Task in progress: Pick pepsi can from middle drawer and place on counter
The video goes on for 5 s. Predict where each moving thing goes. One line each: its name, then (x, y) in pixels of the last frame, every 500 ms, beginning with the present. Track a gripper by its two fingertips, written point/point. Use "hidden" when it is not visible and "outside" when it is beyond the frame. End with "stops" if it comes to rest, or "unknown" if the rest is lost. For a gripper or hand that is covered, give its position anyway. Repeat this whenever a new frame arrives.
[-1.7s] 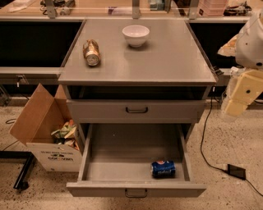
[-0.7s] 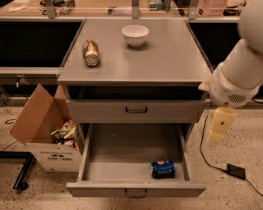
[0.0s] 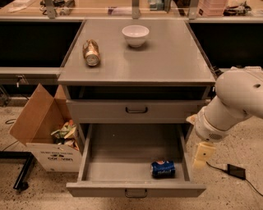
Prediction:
blue pepsi can: (163, 169) (163, 169) (163, 169) (163, 169) (163, 169) (163, 169) (163, 169) (163, 169) (163, 168) (162, 167) (165, 161)
robot gripper: (186, 119)/(197, 169) (184, 123)/(194, 171) (178, 129)/(189, 174) (171, 135)/(183, 178) (166, 139)/(177, 179) (164, 142)/(173, 179) (163, 146)/(170, 176) (161, 149)/(166, 175) (160, 152)/(165, 176) (159, 156)/(163, 174) (161, 153)/(165, 169)

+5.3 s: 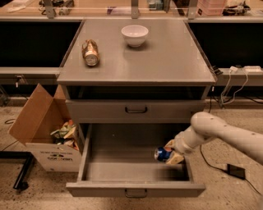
blue pepsi can: (168, 155) (173, 148) (172, 146) (172, 140) (174, 129) (176, 118) (178, 94) (169, 67) (158, 52) (151, 51) (148, 54)
robot gripper: (164, 148)/(167, 163) (170, 139)/(172, 156) (169, 137)/(171, 155) (168, 130)/(171, 150) (170, 119)/(173, 140) (172, 107)/(176, 129) (175, 83)/(179, 106) (167, 55)/(168, 78) (156, 40)/(156, 63) (149, 40)/(149, 61) (146, 43)/(146, 64)

